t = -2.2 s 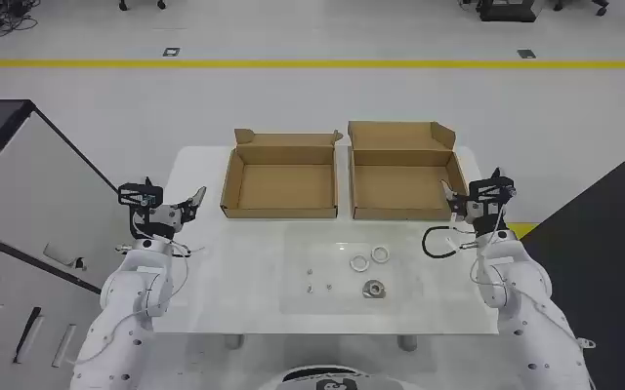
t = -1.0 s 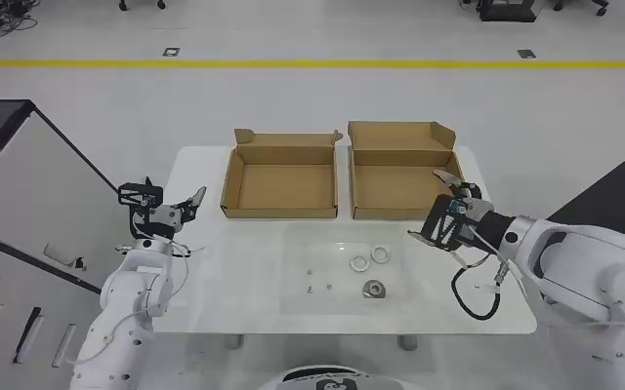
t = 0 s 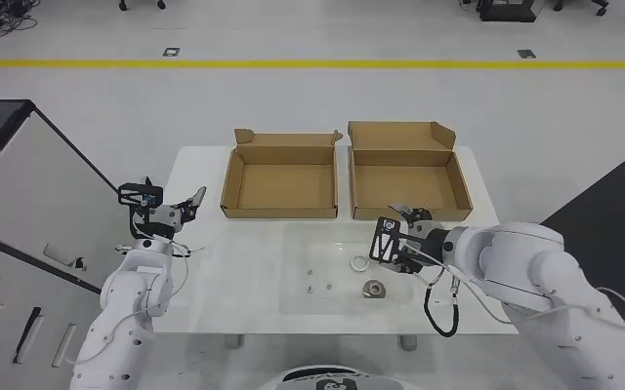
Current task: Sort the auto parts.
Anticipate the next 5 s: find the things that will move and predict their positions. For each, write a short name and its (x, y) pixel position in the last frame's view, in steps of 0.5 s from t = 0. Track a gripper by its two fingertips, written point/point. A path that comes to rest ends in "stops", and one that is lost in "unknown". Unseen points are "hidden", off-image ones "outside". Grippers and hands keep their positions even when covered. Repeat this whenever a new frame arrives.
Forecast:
metal flange: (374, 290) (374, 290) (374, 290) (374, 290) (374, 290) (374, 290) (374, 292) (373, 292) (373, 292) (372, 290) (375, 274)
right gripper: (377, 263)/(389, 206) (373, 276)/(382, 219) (367, 292)/(373, 236) (371, 290)/(367, 241) (372, 291)/(372, 258) (373, 292)/(373, 274) (374, 293)/(374, 281) (373, 293)/(374, 282) (373, 293)/(374, 282) (372, 292)/(373, 280) (374, 278)/(376, 265)

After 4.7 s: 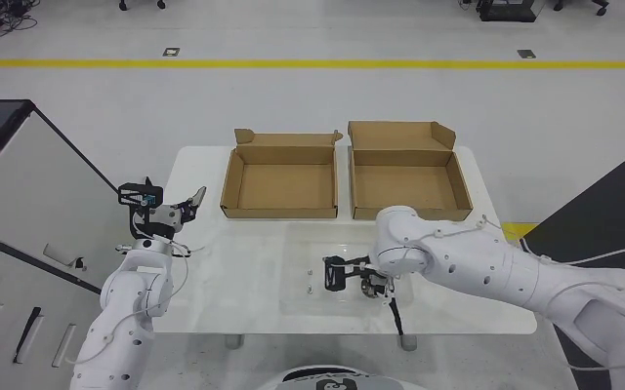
metal flange: (371, 288) (377, 265) (377, 263) (391, 217) (432, 172) (509, 191) (491, 202) (468, 190) (513, 158) (487, 166) (518, 150)
right gripper: (371, 291)/(372, 278) (376, 269)/(378, 256) (376, 267)/(378, 254) (395, 222)/(394, 208) (434, 179)/(440, 165) (495, 193)/(520, 185) (476, 202)/(506, 194) (454, 191)/(484, 181) (493, 162)/(527, 154) (470, 169)/(503, 161) (496, 155)/(530, 147)

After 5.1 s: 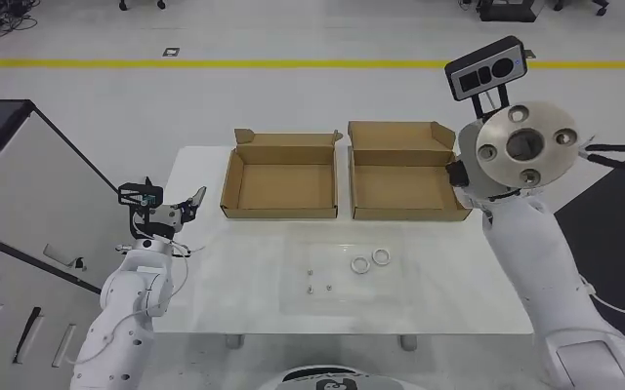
metal flange: (527, 145) (504, 158) (477, 140) (450, 122) (426, 112) (418, 128) (422, 146) (427, 164) (430, 173) (432, 180) (434, 185)
right gripper: (505, 150)/(539, 142) (483, 161)/(518, 154) (463, 143)/(488, 135) (443, 126)/(458, 116) (425, 115)/(431, 105) (417, 132)/(423, 122) (420, 146)/(428, 143) (424, 161)/(434, 164) (426, 169)/(437, 173) (427, 176)/(439, 178) (427, 179)/(443, 181)

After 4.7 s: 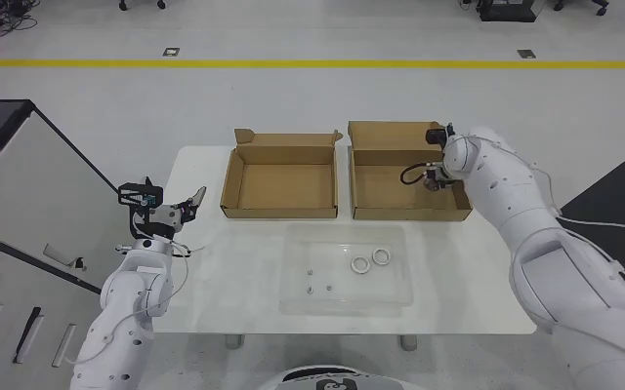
right gripper: (428, 178)/(439, 180) (427, 180)/(445, 182) (426, 181)/(450, 183) (411, 183)/(443, 175) (405, 202)/(431, 175) (397, 225)/(410, 188) (388, 248)/(389, 202) (380, 268)/(370, 215) (375, 275)/(360, 227) (370, 281)/(350, 239) (364, 274)/(350, 244)

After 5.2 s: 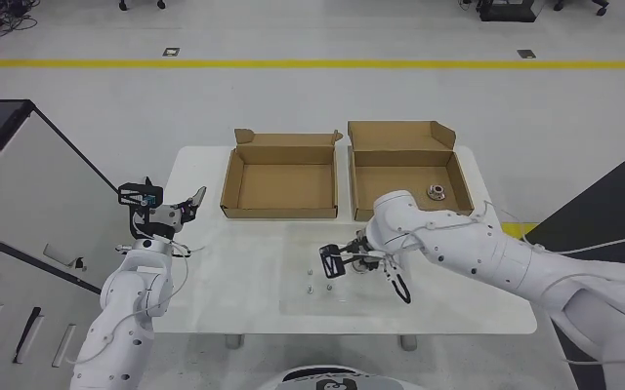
white ring: (360, 263) (360, 263) (360, 266) (358, 272) (357, 273) (357, 271) (355, 269) (356, 257) (361, 250) (362, 224) (363, 214)
right gripper: (361, 271)/(350, 246) (360, 270)/(353, 253) (359, 271)/(354, 257) (358, 273)/(355, 262) (357, 273)/(355, 264) (357, 271)/(355, 262) (355, 269)/(353, 260) (356, 257)/(354, 248) (359, 248)/(358, 240) (358, 221)/(357, 213) (362, 210)/(358, 202)

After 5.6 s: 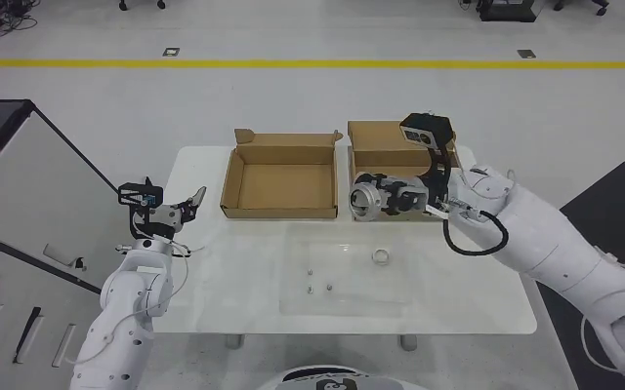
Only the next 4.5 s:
white ring: (364, 202) (380, 192) (435, 150) (465, 138) (444, 158) (482, 145) (461, 154) (456, 155) (453, 150) (451, 146)
right gripper: (367, 196)/(360, 189) (376, 185)/(368, 178) (411, 146)/(421, 144) (438, 136)/(450, 135) (419, 149)/(430, 151) (456, 138)/(467, 141) (436, 145)/(447, 148) (432, 147)/(443, 150) (431, 144)/(442, 146) (430, 142)/(440, 142)

